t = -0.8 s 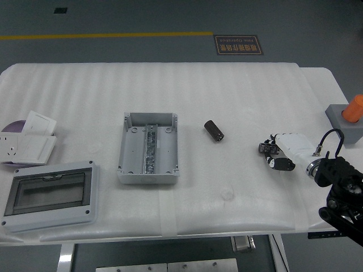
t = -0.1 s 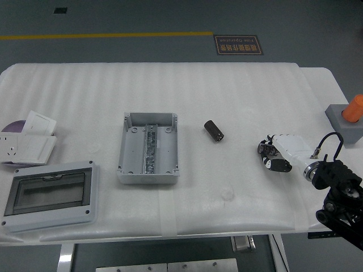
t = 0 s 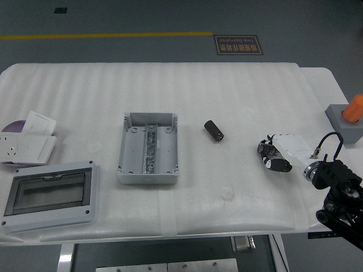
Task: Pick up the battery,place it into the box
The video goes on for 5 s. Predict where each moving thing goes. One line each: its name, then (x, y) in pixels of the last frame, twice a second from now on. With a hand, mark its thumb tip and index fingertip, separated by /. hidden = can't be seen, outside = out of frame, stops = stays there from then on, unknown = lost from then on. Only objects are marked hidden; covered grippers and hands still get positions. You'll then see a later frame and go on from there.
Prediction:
black rectangular battery: (268, 149) (269, 150) (223, 132) (181, 124) (159, 149) (160, 161) (167, 164) stops
white and black robot hand: (263, 154)/(261, 142) (263, 154)/(261, 143) (219, 139)/(214, 123) (178, 132)/(172, 113) (157, 154)/(150, 135) (161, 150)/(153, 124) (196, 137)/(189, 114) (218, 140)/(206, 117) (218, 143)/(205, 117) stops

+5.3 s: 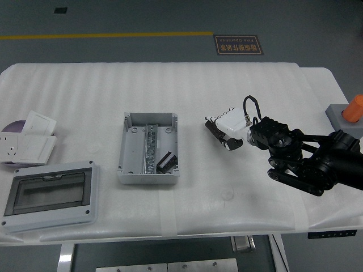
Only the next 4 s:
dark cylindrical battery: (215, 129) (213, 122) (183, 118) (154, 121) (150, 146) (151, 151) stops
white and black robot hand: (220, 139)/(205, 118) (218, 132)/(204, 110) (188, 131)/(175, 104) (158, 135)/(145, 105) (155, 148)/(143, 112) (187, 131)/(189, 97) (234, 109)/(247, 77) (260, 100)/(278, 66) (263, 103)/(282, 71)

